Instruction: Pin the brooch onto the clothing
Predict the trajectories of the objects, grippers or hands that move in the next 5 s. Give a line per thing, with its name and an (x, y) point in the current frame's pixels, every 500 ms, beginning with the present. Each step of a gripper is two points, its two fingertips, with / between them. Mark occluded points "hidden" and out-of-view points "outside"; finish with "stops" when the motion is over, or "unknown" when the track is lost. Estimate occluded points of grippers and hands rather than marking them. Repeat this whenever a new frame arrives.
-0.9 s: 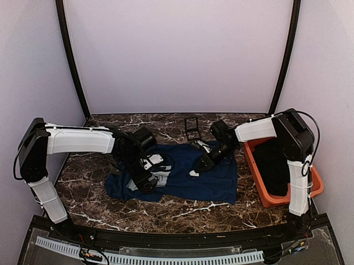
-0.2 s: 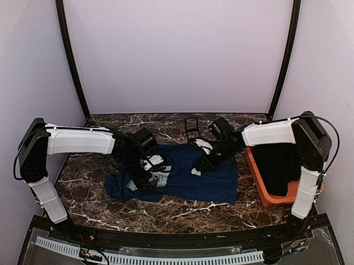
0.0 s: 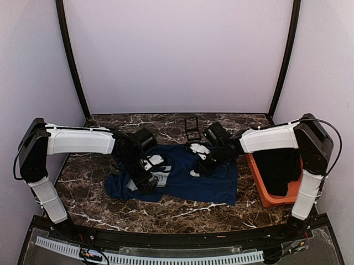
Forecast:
robot's left gripper: (142, 176)/(153, 193) (142, 176)/(153, 193) (141, 176)/(153, 192) (140, 169)/(153, 186) (141, 167)/(155, 184) (137, 172)/(149, 190) (131, 175)/(142, 194) (151, 144)/(166, 161) (155, 135)/(171, 146) (157, 140)/(172, 152) (156, 139)/(170, 152)
robot's right gripper: (196, 171)/(196, 171) (198, 169)/(198, 169) (193, 182)/(195, 176) (198, 151)/(206, 144) (203, 154)/(212, 149) (204, 152)/(212, 148) (205, 148)/(213, 145) (208, 138)/(217, 133) (211, 174)/(219, 168) (215, 187)/(223, 182) (227, 197)/(234, 193)

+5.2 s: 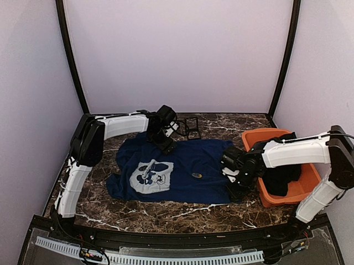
robot's left gripper: (156, 138)/(170, 151) (157, 134)/(172, 146) (129, 135)/(146, 149) (122, 149)/(136, 164) (118, 147)/(132, 161) (117, 146)/(132, 159) (116, 134)/(133, 146) (113, 135)/(131, 146) (113, 137)/(131, 149) (109, 129)/(128, 140) (86, 133)/(107, 143)
robot's right gripper: (231, 199)/(238, 195) (215, 177)/(223, 173) (211, 179)/(219, 174) (218, 190)/(226, 185) (217, 193)/(225, 188) (216, 194)/(224, 189) (199, 166)/(207, 162) (199, 177)/(206, 171) (196, 181)/(203, 176) (198, 160)/(217, 146) (222, 135)/(244, 123)

